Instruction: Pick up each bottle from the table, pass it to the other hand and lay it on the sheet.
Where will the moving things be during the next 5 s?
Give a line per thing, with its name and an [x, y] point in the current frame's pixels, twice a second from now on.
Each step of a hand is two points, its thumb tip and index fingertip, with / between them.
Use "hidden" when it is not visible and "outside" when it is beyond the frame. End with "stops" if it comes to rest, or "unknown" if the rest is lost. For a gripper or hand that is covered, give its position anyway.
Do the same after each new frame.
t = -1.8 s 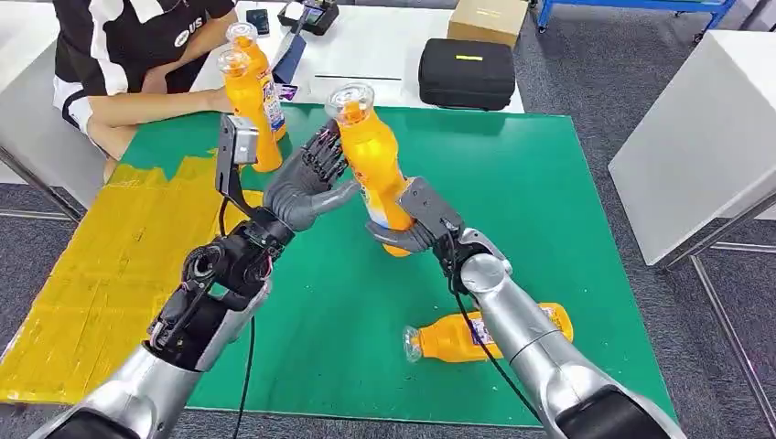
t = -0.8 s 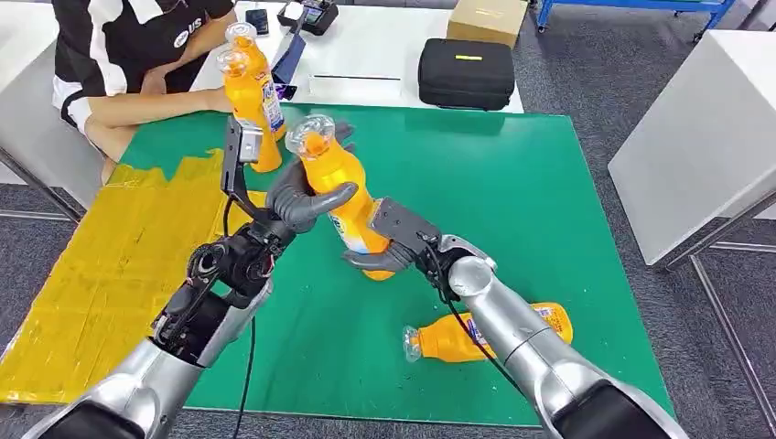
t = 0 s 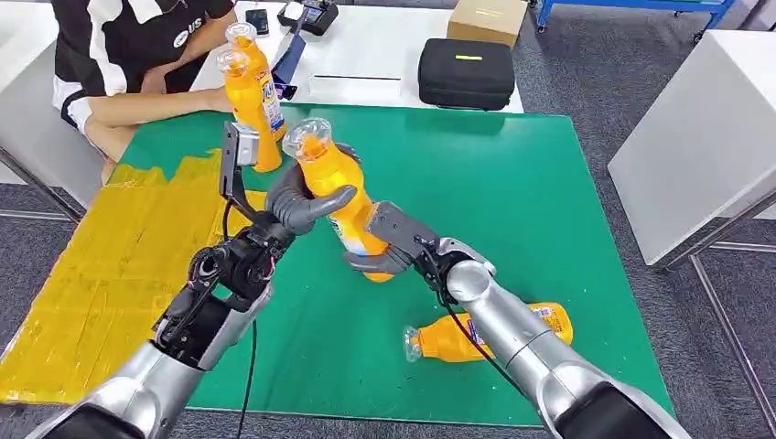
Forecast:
orange juice bottle: [343, 200] [329, 192] [278, 162] [245, 161] [236, 188] [227, 214] [219, 220] [210, 221] [203, 223] [202, 226] [198, 212]
left robot hand: [355, 190]/[359, 159] [342, 181]/[339, 148] [301, 158]/[280, 123] [273, 168]/[252, 129] [264, 204]/[258, 159] [254, 239]/[263, 188] [252, 247]/[260, 195] [252, 247]/[255, 196] [259, 243]/[255, 190] [291, 227]/[271, 164] [302, 224]/[275, 151]
right robot hand: [343, 256]/[365, 209] [351, 268]/[362, 197] [383, 277]/[391, 192] [406, 284]/[418, 197] [416, 294]/[428, 205] [426, 305]/[439, 214] [436, 311]/[443, 220] [446, 317]/[445, 226] [461, 326]/[455, 236] [488, 347]/[494, 260] [498, 352]/[507, 268]
human hand (person's right) on the left: [235, 89]/[251, 99] [235, 89]/[251, 99] [235, 89]/[251, 99] [235, 89]/[251, 99] [235, 89]/[251, 99] [235, 89]/[251, 99] [235, 89]/[251, 99] [235, 89]/[251, 99] [234, 88]/[250, 99] [224, 83]/[237, 95] [189, 78]/[198, 91]

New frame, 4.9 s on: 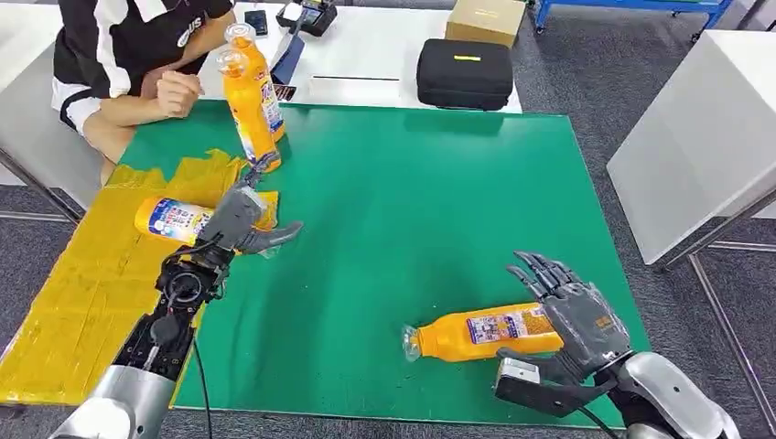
orange juice bottle: [202, 226] [179, 159] [155, 93] [196, 78] [217, 76] stops
orange juice bottle: [491, 334] [491, 334] [491, 334] [491, 334] [491, 334] [490, 334] [486, 322] [484, 269] [477, 209] [442, 206] [417, 203]
left robot hand: [303, 226]/[275, 154] [298, 217]/[274, 141] [293, 208]/[273, 129] [295, 205]/[277, 124] [300, 206]/[281, 125] [303, 210]/[285, 132] [306, 212]/[288, 138] [308, 213]/[295, 139] [315, 215]/[311, 140] [338, 223]/[342, 141] [351, 219]/[359, 137]
right robot hand: [498, 352]/[507, 267] [498, 352]/[506, 275] [497, 353]/[505, 282] [498, 354]/[507, 286] [500, 355]/[510, 292] [504, 355]/[508, 293] [506, 348]/[506, 294] [497, 310]/[508, 261] [479, 265]/[504, 215] [441, 256]/[467, 207] [412, 252]/[441, 205]
human hand (person's right) on the left: [192, 76]/[200, 89] [178, 87]/[190, 101] [164, 97]/[179, 113] [193, 92]/[202, 108] [214, 85]/[224, 98] [220, 85]/[233, 96] stops

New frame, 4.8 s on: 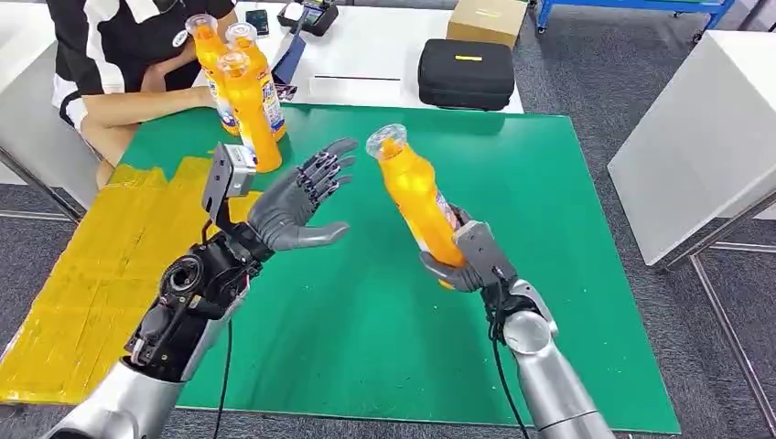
orange juice bottle: [423, 206] [409, 199] [388, 195] [372, 202] [350, 216] [344, 219] [343, 218] [328, 213] [267, 196] [222, 187] [220, 206]
left robot hand: [349, 227]/[358, 143] [354, 209]/[360, 129] [361, 215]/[359, 145] [361, 219]/[354, 157] [360, 220]/[360, 157] [359, 219]/[361, 166] [357, 218]/[361, 177] [346, 220]/[345, 179] [297, 211]/[284, 170] [252, 208]/[263, 163] [251, 230]/[263, 186]
right robot hand: [421, 255]/[447, 206] [400, 249]/[430, 204] [383, 248]/[412, 198] [371, 254]/[398, 203] [351, 271]/[375, 217] [346, 273]/[370, 219] [347, 272]/[369, 216] [358, 274]/[377, 203] [388, 270]/[425, 180] [412, 254]/[465, 156] [418, 257]/[472, 156]

